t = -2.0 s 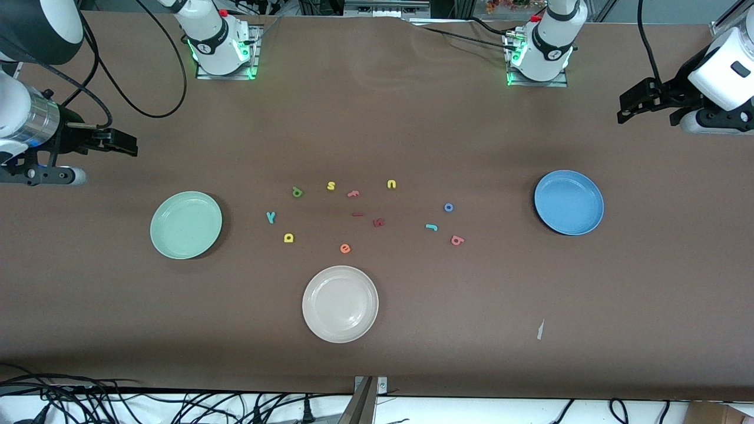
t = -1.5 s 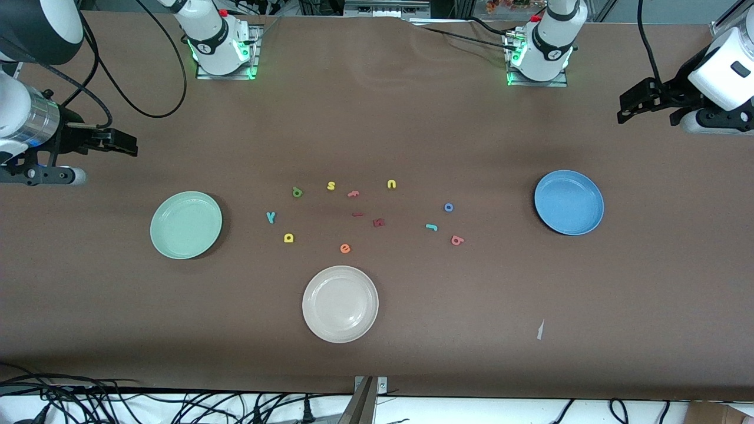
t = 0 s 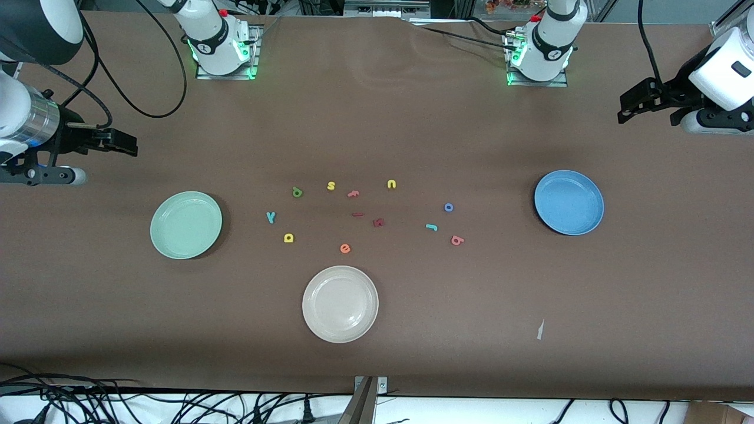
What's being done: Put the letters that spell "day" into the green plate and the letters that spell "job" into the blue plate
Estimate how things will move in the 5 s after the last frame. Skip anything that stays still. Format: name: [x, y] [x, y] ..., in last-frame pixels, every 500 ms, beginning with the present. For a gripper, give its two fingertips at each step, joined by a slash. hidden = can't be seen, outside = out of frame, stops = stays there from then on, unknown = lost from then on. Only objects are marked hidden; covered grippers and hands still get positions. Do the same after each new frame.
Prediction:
robot's left gripper: [620, 118]/[669, 119] [622, 119]/[671, 120] [567, 156]/[609, 160] [489, 189]/[524, 196] [461, 190]/[493, 196] [443, 199]/[473, 205] [434, 197]/[462, 204] [435, 198]/[458, 203] [438, 199]/[461, 204] [443, 203]/[457, 206] [446, 207]/[454, 208]
robot's right gripper: [90, 151]/[134, 152] [90, 151]/[134, 152] [90, 151]/[135, 152] [90, 151]/[135, 152] [94, 152]/[138, 153] [94, 152]/[138, 153] [97, 153]/[141, 154] [110, 161]/[153, 160] [144, 169]/[184, 169] [195, 176]/[232, 180] [216, 178]/[252, 184]

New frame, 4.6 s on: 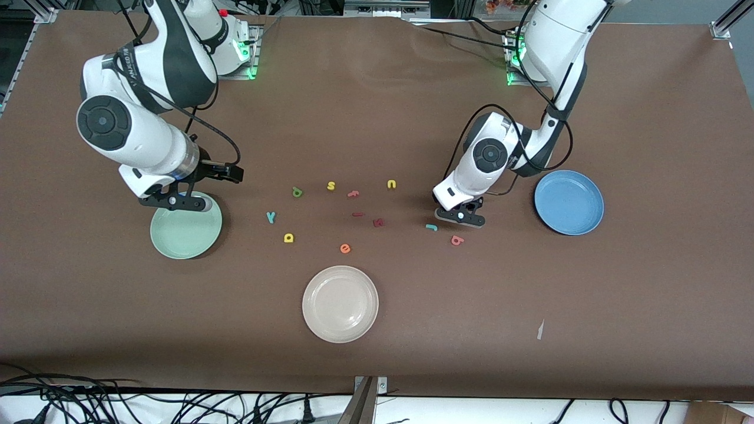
robot's left gripper: [443, 203]/[457, 206] [448, 210]/[457, 212] [516, 230]/[526, 232] [556, 202]/[565, 204] [554, 197]/[577, 202] [517, 208]/[541, 215] [458, 221]/[482, 229] [441, 226]/[465, 233] [445, 231]/[469, 238] [443, 232]/[464, 238] [449, 236]/[472, 244]
robot's right gripper: [199, 175]/[236, 179] [224, 178]/[259, 185] [255, 176]/[286, 184] [271, 180]/[300, 188] [277, 184]/[305, 191] [286, 184]/[311, 191] [286, 187]/[308, 193] [288, 189]/[306, 195] [290, 191]/[305, 196] stops

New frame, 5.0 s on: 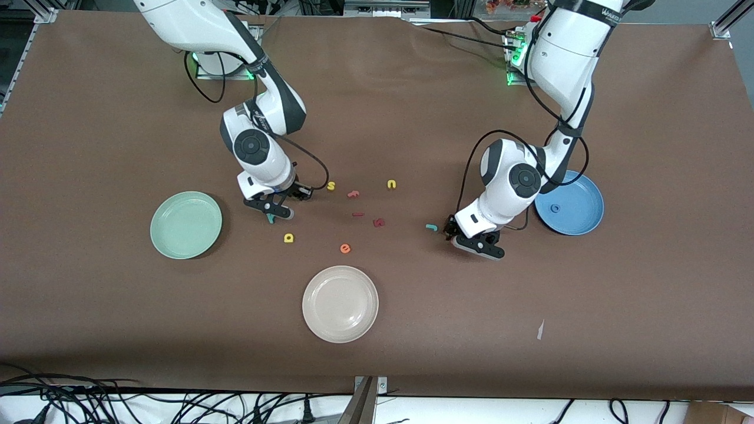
robot's left gripper: [449, 236]/[472, 244] [446, 234]/[467, 242] [448, 234]/[467, 243] [450, 236]/[464, 242] [451, 237]/[463, 242] [484, 239]/[497, 243] [546, 218]/[560, 221] [565, 198]/[582, 203] [522, 204]/[548, 216] [449, 212]/[473, 223] [416, 215]/[439, 227]
robot's right gripper: [291, 195]/[300, 198] [244, 206]/[254, 207] [198, 215]/[209, 216] [191, 221]/[211, 222] [209, 218]/[240, 221] [242, 213]/[272, 219] [251, 212]/[279, 217] [256, 215]/[280, 219] [262, 217]/[275, 219] [265, 217]/[273, 219] [251, 218]/[259, 219]

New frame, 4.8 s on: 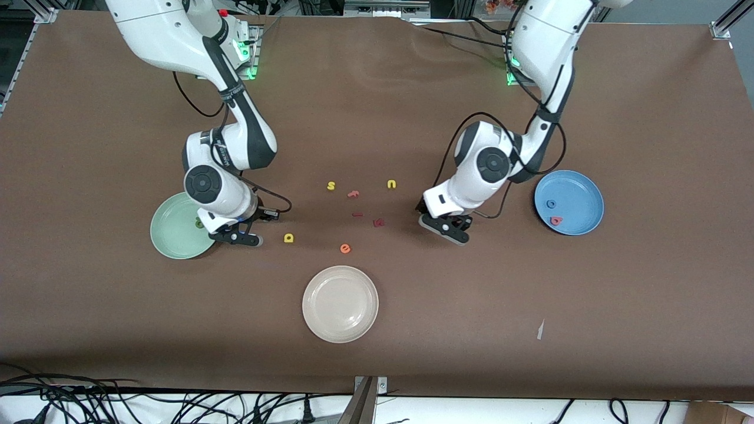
robot's left gripper: [423, 216]/[446, 227] [421, 216]/[443, 230] [417, 215]/[439, 230] [420, 218]/[436, 231] [426, 223]/[435, 230] [435, 230]/[445, 236] [489, 239]/[501, 245] [566, 216]/[578, 221] [581, 198]/[600, 205] [585, 194]/[617, 205] [619, 178]/[660, 190]
robot's right gripper: [261, 217]/[268, 218] [218, 223]/[225, 222] [194, 225]/[205, 224] [204, 228]/[236, 228] [239, 228]/[269, 232] [263, 231]/[292, 238] [270, 234]/[297, 241] [274, 236]/[296, 242] [279, 238]/[291, 241] [285, 239]/[294, 241] [262, 235]/[271, 237]

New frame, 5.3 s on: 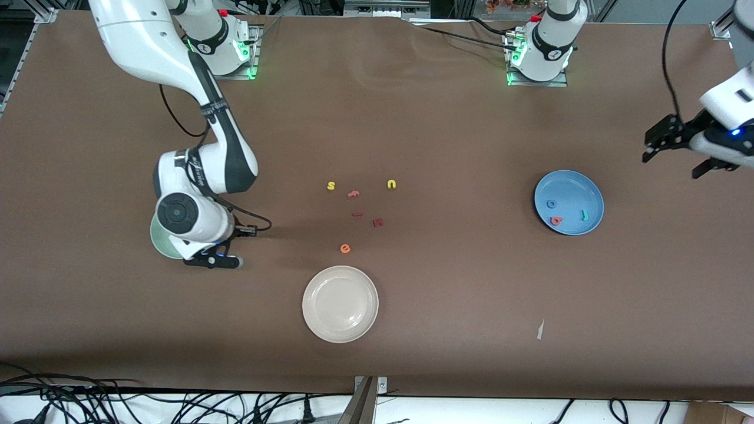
robot's left gripper: [647, 157]/[694, 171] [667, 123]/[718, 134] [646, 126]/[695, 129] [636, 128]/[686, 133] [626, 129]/[676, 131] [632, 131]/[681, 131] [637, 133]/[686, 133] [637, 133]/[686, 133] [636, 133]/[686, 133] [636, 133]/[686, 133] [632, 138]/[680, 138]
robot's right gripper: [232, 231]/[242, 232] [194, 223]/[203, 222] [170, 222]/[200, 218] [171, 205]/[208, 202] [151, 169]/[192, 167] [129, 163]/[173, 159] [75, 142]/[120, 142] [82, 148]/[128, 148] stops

